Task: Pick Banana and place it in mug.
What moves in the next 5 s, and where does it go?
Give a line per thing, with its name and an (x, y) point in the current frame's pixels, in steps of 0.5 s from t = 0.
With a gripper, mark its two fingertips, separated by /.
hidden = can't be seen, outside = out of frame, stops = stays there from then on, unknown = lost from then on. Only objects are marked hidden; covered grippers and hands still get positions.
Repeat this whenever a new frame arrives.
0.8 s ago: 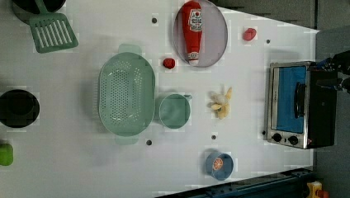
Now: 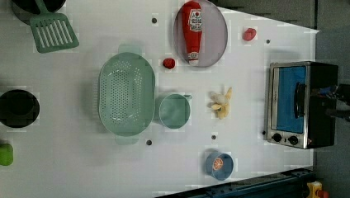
peeled toy banana: (221, 103) (221, 103) (221, 103) (221, 103) (222, 103) (239, 97) (288, 93) (287, 99) (243, 110) (201, 114) (182, 115)
black robot gripper: (312, 92)/(326, 112) (261, 92)/(280, 100) (233, 98)/(246, 97) (219, 107)/(234, 101) (217, 110)/(228, 104) (234, 103)/(242, 101) (282, 98)/(290, 99) (277, 104)/(286, 105) (232, 115)/(240, 115) (192, 118)/(201, 118) (175, 117)/(182, 115)

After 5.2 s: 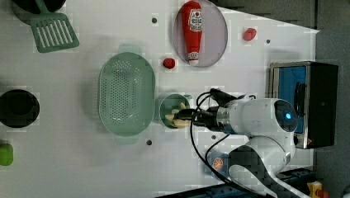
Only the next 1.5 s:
peeled toy banana: (178, 117) (175, 113) (173, 111) (173, 111)
black robot gripper: (173, 117)/(180, 115) (211, 105)/(227, 113) (240, 97)/(262, 112) outside

